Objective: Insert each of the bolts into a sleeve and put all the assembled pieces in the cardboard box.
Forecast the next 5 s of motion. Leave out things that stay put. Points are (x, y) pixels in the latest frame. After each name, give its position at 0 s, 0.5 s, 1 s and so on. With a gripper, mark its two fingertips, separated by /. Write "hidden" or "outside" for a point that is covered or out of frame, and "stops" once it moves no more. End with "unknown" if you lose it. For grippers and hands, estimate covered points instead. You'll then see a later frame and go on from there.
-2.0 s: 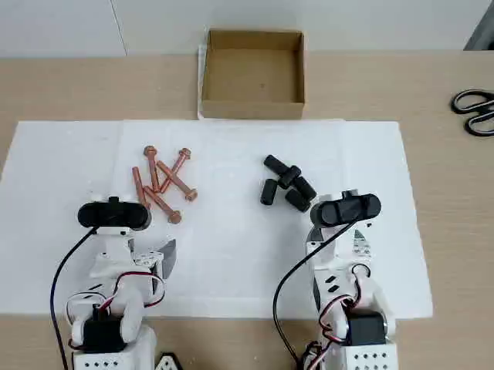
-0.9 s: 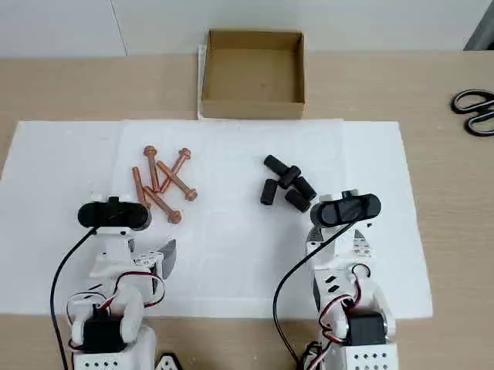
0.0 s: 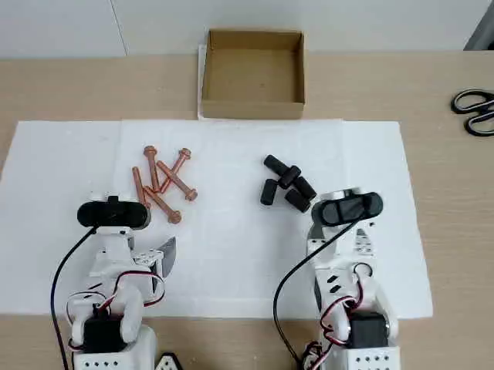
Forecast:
left gripper: (132, 238)/(174, 237) (130, 235)/(173, 234) (123, 226)/(169, 223) (111, 201)/(160, 202) (106, 194)/(157, 196) (108, 205)/(158, 204) (105, 208)/(155, 206) (99, 206)/(148, 203) (93, 204)/(141, 199) stops
right gripper: (320, 220)/(353, 217) (331, 213)/(368, 212) (343, 211)/(381, 209) (373, 197)/(414, 198) (373, 188)/(405, 185) (346, 183)/(360, 170) (321, 185)/(329, 165) (298, 192)/(310, 169) (275, 199)/(291, 173) (265, 203)/(283, 178) (266, 204)/(284, 184)

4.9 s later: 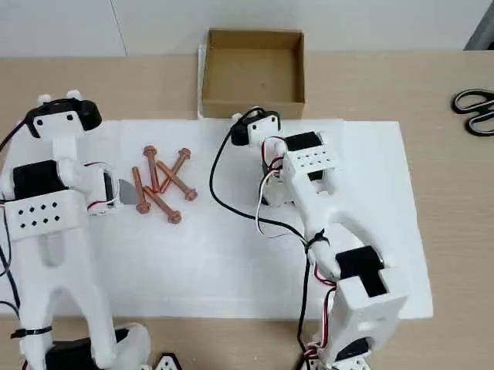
black sleeve: hidden (294, 207) (291, 210) (303, 207) (302, 208) (301, 208) (301, 207) (302, 203) (304, 200) stops
left gripper: (90, 203)/(137, 197) (90, 203)/(137, 197) (90, 203)/(137, 197) (90, 203)/(137, 197) (90, 203)/(137, 197) (90, 203)/(137, 197) (93, 200)/(140, 194) (111, 184)/(151, 178) (129, 169)/(163, 163) (138, 165)/(168, 158) (141, 166)/(165, 160)
right gripper: (266, 203)/(284, 183) (266, 205)/(285, 186) (278, 208)/(288, 190) (297, 210)/(297, 193) (299, 212)/(296, 195) (300, 213)/(296, 196) (301, 213)/(295, 196) (301, 209)/(295, 193) (302, 205)/(295, 191) stops

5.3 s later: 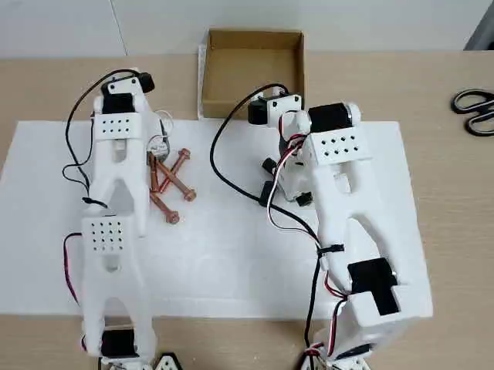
copper bolt: (152, 168) (149, 168) (157, 141) (155, 138) (152, 135) (173, 130) (212, 127) (246, 139) (266, 148) (271, 154) (276, 160)
black sleeve: (304, 198) (304, 198) (304, 198) (313, 196) (322, 195) (319, 196) (303, 200) (287, 206) (285, 209) (284, 213) (284, 217)
left gripper: (143, 166)/(162, 160) (144, 163)/(154, 160) (152, 135)/(163, 134) (149, 132)/(161, 131) (146, 128)/(158, 128) (167, 122)/(181, 122) (207, 118)/(223, 117) (241, 130)/(257, 130) (260, 140)/(277, 140) (266, 147)/(282, 148) (272, 153)/(288, 155)
right gripper: (302, 203)/(296, 190) (302, 203)/(296, 190) (302, 203)/(296, 190) (307, 200)/(312, 189) (312, 197)/(329, 189) (307, 195)/(329, 190) (291, 198)/(313, 195) (276, 206)/(297, 200) (273, 208)/(295, 203) (273, 212)/(294, 206) (273, 216)/(294, 209)

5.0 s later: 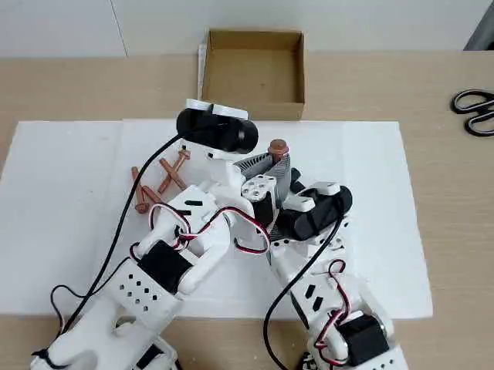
copper bolt: (276, 160) (278, 165) (276, 180) (275, 207) hidden hidden hidden hidden hidden (266, 84) (267, 88)
black sleeve: (284, 217) (284, 217) (284, 217) (283, 219) (285, 174) (287, 129) (286, 88) (272, 67) (266, 77) hidden (268, 95)
left gripper: (272, 153)/(288, 155) (272, 158)/(289, 160) (271, 174)/(287, 178) (265, 192)/(280, 211) (213, 194)/(240, 207) (161, 196)/(200, 202) (120, 199)/(168, 200) (122, 205)/(169, 211) stops
right gripper: (273, 216)/(294, 209) (273, 216)/(294, 209) (273, 216)/(294, 209) (273, 217)/(294, 210) (275, 171)/(295, 166) (276, 125)/(297, 122) (274, 84)/(295, 82) (261, 63)/(281, 63) (256, 74)/(279, 72) (258, 71)/(297, 66) (274, 62)/(314, 58)

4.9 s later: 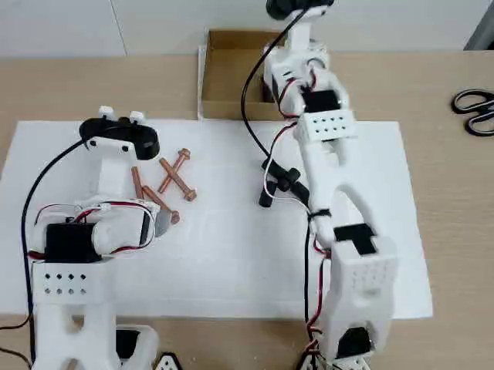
black sleeve: (303, 193) (303, 193) (303, 193) (303, 193) (301, 196) (301, 198) (309, 194) (324, 184) (328, 185) (328, 189) (329, 193)
left gripper: (122, 208)/(170, 215) (121, 196)/(169, 203) (121, 195)/(169, 202) (123, 200)/(171, 207) (123, 200)/(171, 207) (124, 202)/(171, 208) (124, 208)/(172, 213) (130, 193)/(174, 197) (138, 184)/(175, 189) (146, 178)/(176, 183) (154, 172)/(177, 178)
right gripper: (269, 53)/(308, 49) (295, 96)/(340, 91) (305, 163)/(345, 158) (284, 200)/(298, 182) (290, 202)/(298, 186) (297, 203)/(300, 188) (307, 199)/(305, 184) (320, 189)/(317, 173) (324, 190)/(320, 174) (324, 194)/(320, 178) (325, 197)/(321, 181)

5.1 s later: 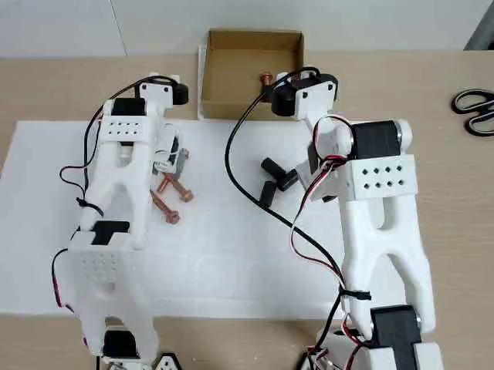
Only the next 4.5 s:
copper bolt: (174, 181) (168, 187) (165, 187) (163, 188) (163, 188) (167, 183) (177, 180) (190, 182) stops
copper bolt: (161, 205) (161, 205) (157, 206) (154, 208) (150, 209) (150, 210) (150, 210) (150, 210) (150, 210) hidden
black sleeve: (329, 193) (329, 193) (328, 196) (328, 198) (328, 199) (328, 199) (337, 196) (350, 193) stops
left gripper: (156, 171)/(177, 177) (155, 170)/(169, 177) (156, 173)/(170, 179) (157, 176)/(170, 182) (159, 178)/(171, 183) (161, 176)/(174, 182) (173, 174)/(180, 191) (184, 176)/(196, 198) (178, 181)/(203, 182) (177, 183)/(189, 170)
right gripper: (325, 198)/(321, 182) (325, 198)/(321, 182) (325, 200)/(321, 184) (324, 202)/(320, 186) (324, 203)/(320, 187) (324, 203)/(320, 187) (333, 200)/(330, 184) (345, 197)/(343, 180) stops

